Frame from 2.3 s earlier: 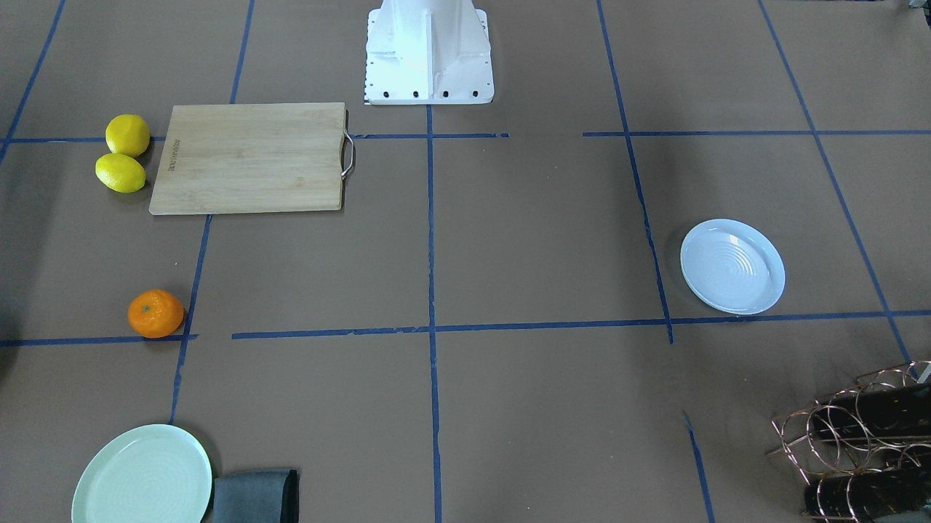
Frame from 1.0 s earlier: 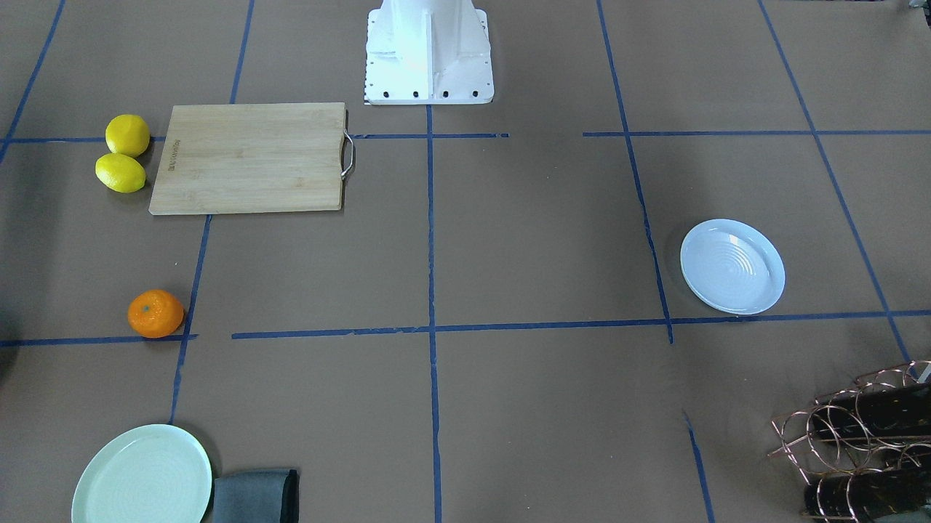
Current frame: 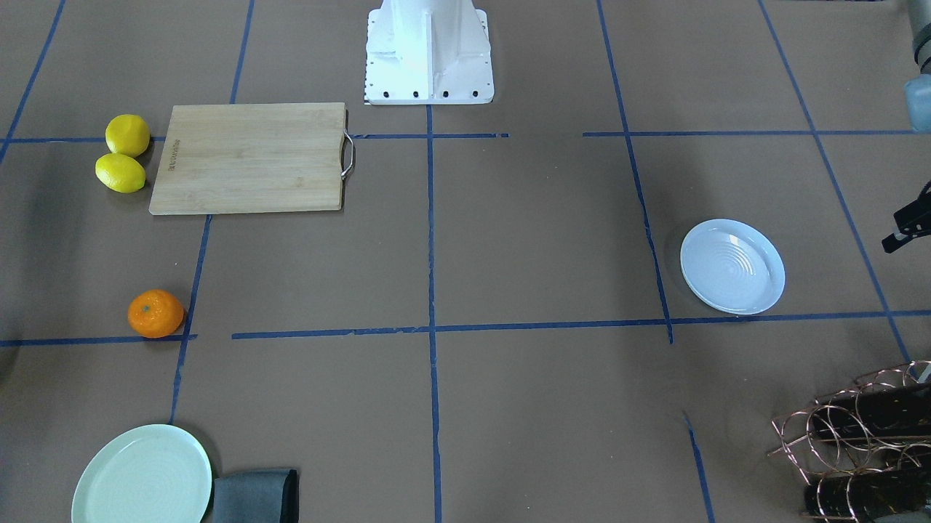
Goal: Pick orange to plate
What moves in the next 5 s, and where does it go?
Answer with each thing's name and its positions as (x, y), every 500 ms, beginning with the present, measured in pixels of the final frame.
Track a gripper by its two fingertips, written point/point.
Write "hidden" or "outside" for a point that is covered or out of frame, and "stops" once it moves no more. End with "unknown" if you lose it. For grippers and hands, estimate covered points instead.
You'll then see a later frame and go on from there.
robot's left gripper: outside/(886, 248) (862, 241)/(819, 234) (811, 242)/(772, 240) (808, 254)/(775, 253) (797, 265)/(768, 265) (790, 266)/(763, 266) (785, 266)/(758, 265) (780, 265)/(756, 264) (779, 265)/(757, 264) (779, 265)/(758, 265) (770, 264)/(767, 264)

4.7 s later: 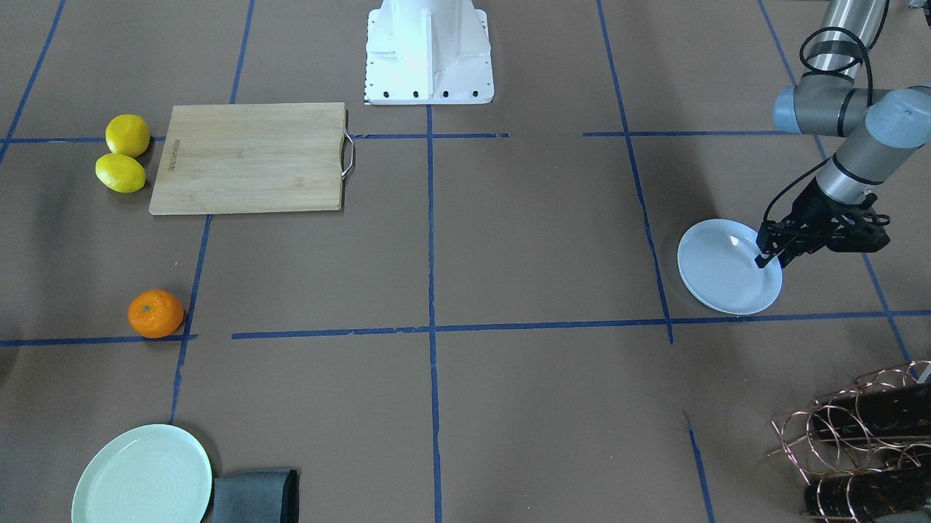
pale blue plate: (729, 266) (721, 265) (712, 265) (663, 272) (546, 293) (498, 295) (458, 295) (440, 297) stops
robot's left gripper: (777, 265)/(759, 265) (767, 262)/(766, 262) (770, 250)/(769, 250) (743, 270)/(742, 269) (609, 281)/(608, 281) (510, 278)/(509, 279) (498, 279)/(497, 279) (493, 280)/(488, 281) (538, 286)/(495, 291) (590, 288)/(538, 292) (613, 291)/(560, 295)
robot's right gripper: outside outside outside outside (10, 263)/outside (46, 266)/outside (51, 265)/outside (51, 266)/outside (68, 271)/(8, 277) (130, 297)/(69, 303) (162, 306)/(102, 313)

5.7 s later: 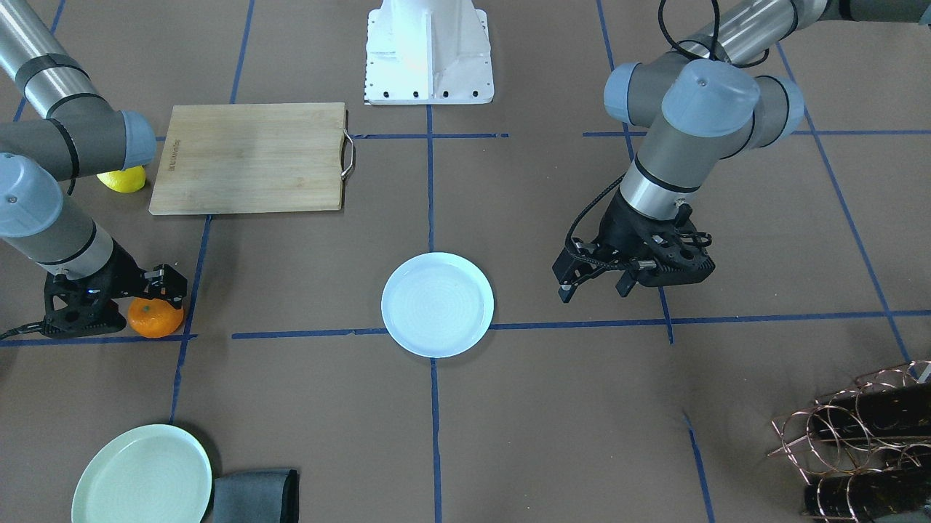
orange: (156, 314) (156, 314) (157, 314) (158, 314) (160, 314) (257, 303) (363, 291) (417, 288) (433, 292) (439, 296) (441, 298)
robot's left gripper: (617, 292)/(564, 297) (619, 291)/(565, 295) (619, 290)/(566, 294) (621, 289)/(569, 293) (652, 290)/(596, 291) (715, 278)/(653, 270) (752, 265)/(690, 256) (782, 267)/(719, 259) (818, 269)/(754, 264) (865, 270)/(795, 262) outside/(920, 236)
robot's right gripper: (179, 305)/(121, 313) (188, 309)/(130, 316) (190, 313)/(132, 321) (180, 318)/(134, 324) (189, 312)/(142, 320) (305, 296)/(261, 301) (406, 289)/(363, 294) (448, 292)/(406, 296) (453, 299)/(399, 304) (365, 299)/(302, 304) (160, 291)/(82, 305)

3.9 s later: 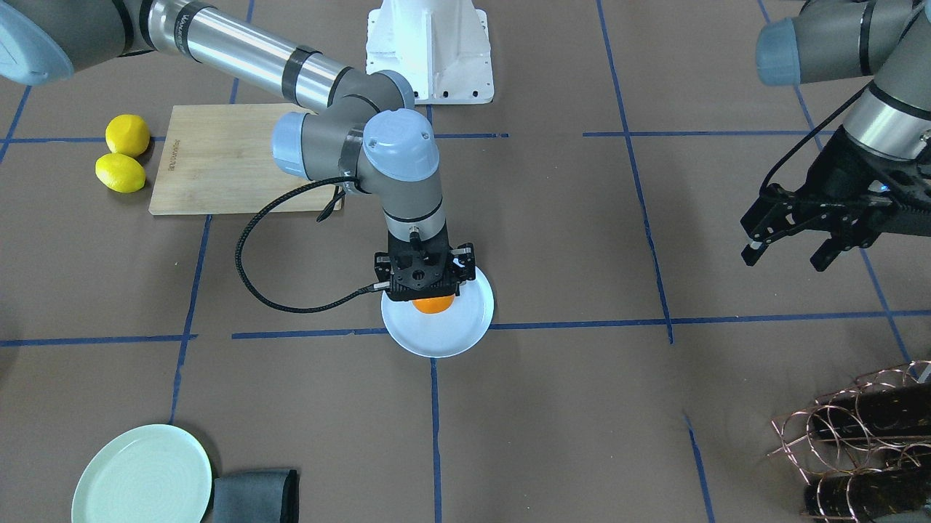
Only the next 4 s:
robot's left gripper: (815, 269)/(750, 263) (857, 271)/(788, 264) outside/(912, 240) outside outside outside outside outside outside
robot's right gripper: (455, 297)/(403, 302) (384, 301)/(322, 306) (181, 291)/(104, 304) (11, 282)/outside outside outside outside stops

